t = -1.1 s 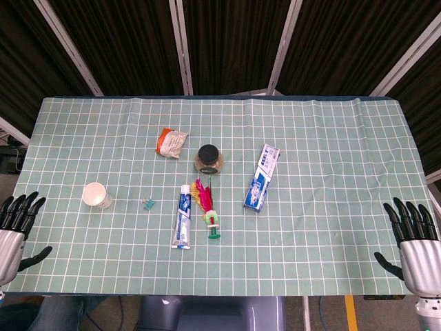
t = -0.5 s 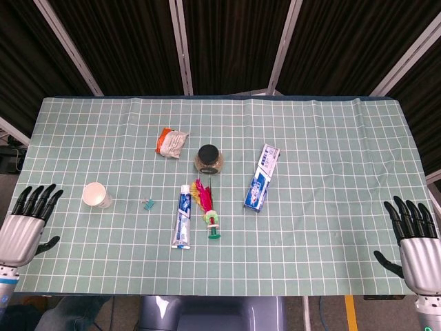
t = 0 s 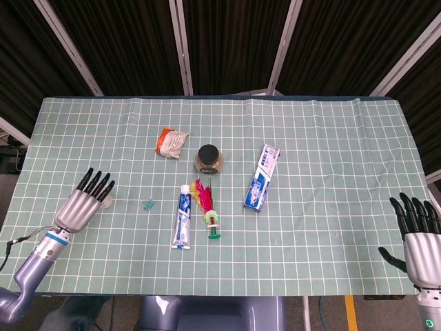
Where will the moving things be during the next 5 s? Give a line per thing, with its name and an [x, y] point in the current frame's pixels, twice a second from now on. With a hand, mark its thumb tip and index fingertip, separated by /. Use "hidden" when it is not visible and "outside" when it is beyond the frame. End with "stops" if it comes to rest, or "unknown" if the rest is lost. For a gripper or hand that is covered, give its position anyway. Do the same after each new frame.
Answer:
white paper cup: [97, 195] [97, 195] [101, 199] [116, 216] [120, 227] [123, 219] hidden [128, 208] [125, 209] [129, 212] [136, 201]
left robot hand: [103, 206]/[114, 181] [106, 205]/[121, 188] [107, 209]/[119, 197] [115, 226]/[121, 206] [115, 240]/[124, 214] [113, 237]/[133, 200] [131, 227]/[149, 208] [136, 221]/[152, 204] [133, 221]/[148, 214] [132, 223]/[144, 204] [141, 209]/[138, 189]

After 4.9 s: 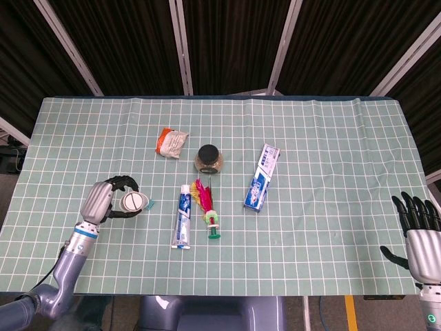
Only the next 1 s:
white paper cup: [135, 202] [140, 196] [144, 196]
left robot hand: [141, 211]/[137, 190] [144, 201]/[141, 182] [148, 201]/[145, 183]

